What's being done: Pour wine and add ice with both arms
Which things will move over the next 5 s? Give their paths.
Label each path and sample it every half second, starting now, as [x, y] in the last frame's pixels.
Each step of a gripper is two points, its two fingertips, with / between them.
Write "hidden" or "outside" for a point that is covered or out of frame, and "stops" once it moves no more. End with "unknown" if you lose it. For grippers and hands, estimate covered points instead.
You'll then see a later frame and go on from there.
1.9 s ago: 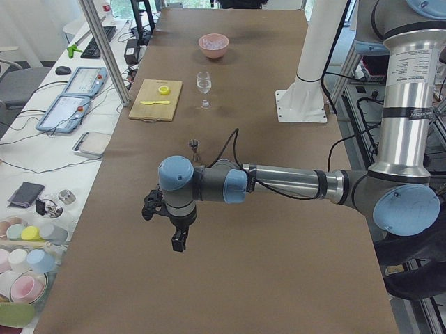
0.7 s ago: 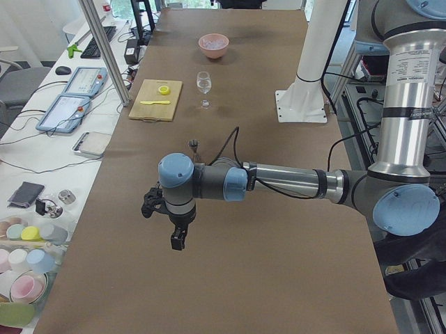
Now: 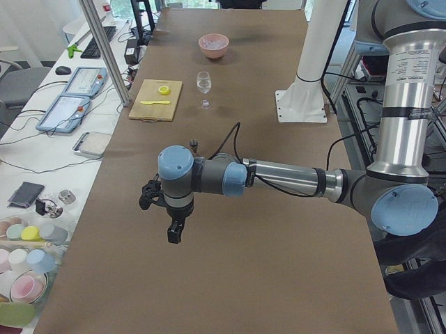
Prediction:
robot's left gripper: [178, 240]/[187, 216] [169, 235]/[181, 212] [158, 228]/[170, 206] [149, 212]/[163, 191] [144, 189]/[157, 168] [157, 161]/[164, 141] [174, 147]/[176, 130] [185, 143]/[184, 127] [190, 144]/[188, 129] [191, 146]/[189, 131] [190, 148]/[188, 134]

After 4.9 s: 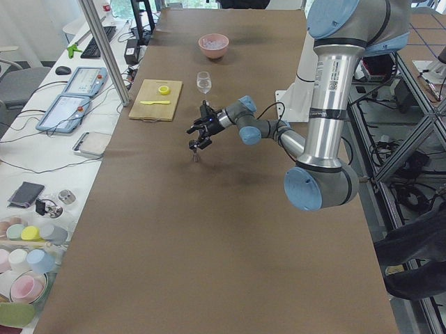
metal jigger: [194, 150] [194, 150] [194, 150] [194, 150] [194, 150] [194, 150] [195, 149] [195, 143] [195, 136] [196, 130] [199, 120]
robot's left gripper: [190, 148]/[188, 134] [192, 150]/[190, 136] [193, 153]/[191, 139] [193, 154]/[191, 141] [193, 155]/[190, 142] [192, 159]/[190, 146] [191, 157]/[189, 145] [189, 152]/[188, 147] [189, 144]/[189, 139] [189, 134]/[189, 129] [189, 127]/[190, 122]

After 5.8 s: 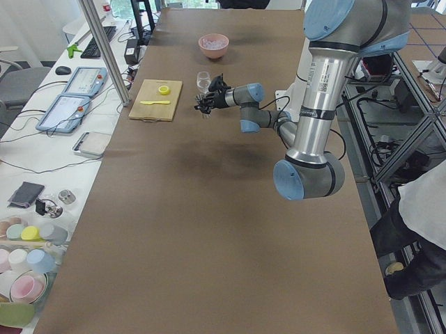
metal jigger: [203, 106] [210, 94] [213, 88] [214, 86] [215, 85] [215, 84] [215, 83] [214, 82] stops
robot's left gripper: [195, 108]/[198, 104] [204, 93]/[208, 90] [208, 86]/[212, 83] [208, 86]/[212, 83] stops

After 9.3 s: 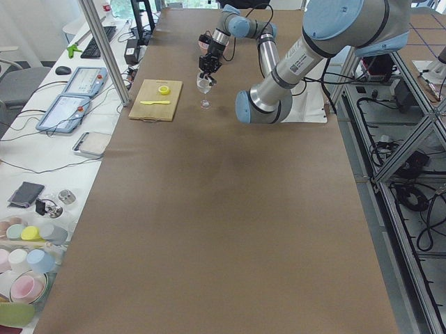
metal jigger: [208, 77] [208, 75] [207, 75] [201, 84] [195, 94] [189, 104] [186, 110] [182, 116] [182, 122] [185, 128] [187, 134]
robot's left gripper: [201, 79]/[206, 80] [202, 78]/[206, 79] [201, 75]/[205, 76] [195, 80]/[200, 80] [185, 89]/[190, 88] [182, 106]/[187, 102] [181, 114]/[184, 109] [171, 121]/[174, 115] [178, 125]/[179, 120] [180, 135]/[180, 130] [180, 139]/[179, 134]

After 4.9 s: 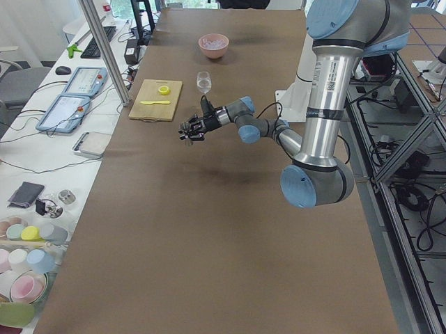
metal jigger: [187, 134] [188, 139] [190, 145] [191, 150] stops
robot's left gripper: [180, 138]/[179, 133] [181, 146]/[180, 141] [184, 152]/[182, 147] [185, 155]/[184, 150] [187, 154]/[186, 149] [188, 153]/[187, 149] [189, 155]/[187, 146] [191, 155]/[189, 142] [192, 147]/[190, 134] [194, 136]/[194, 123] [189, 139]/[193, 127]

